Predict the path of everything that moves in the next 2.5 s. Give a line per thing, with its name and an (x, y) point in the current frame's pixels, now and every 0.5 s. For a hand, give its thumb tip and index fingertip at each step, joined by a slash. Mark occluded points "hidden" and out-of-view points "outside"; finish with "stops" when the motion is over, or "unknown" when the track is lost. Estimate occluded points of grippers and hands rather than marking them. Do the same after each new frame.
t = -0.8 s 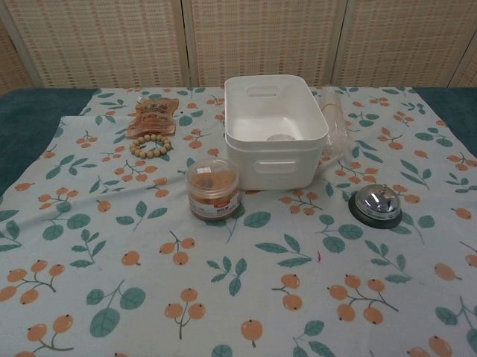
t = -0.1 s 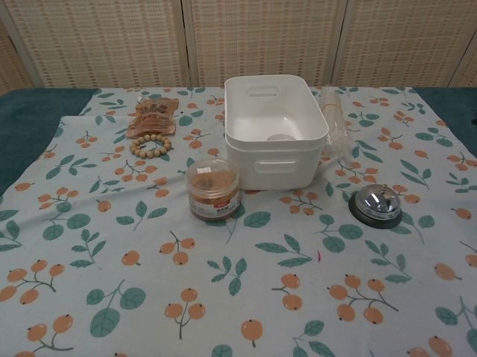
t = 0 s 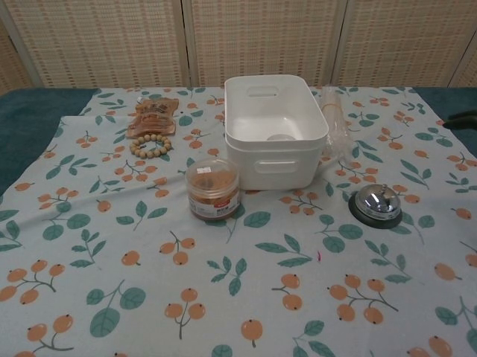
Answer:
five-fingered robot hand: (476, 147)/(443, 125) (441, 167)/(397, 146) (410, 186)/(357, 166) (401, 198)/(351, 178) (406, 193)/(355, 171) outside

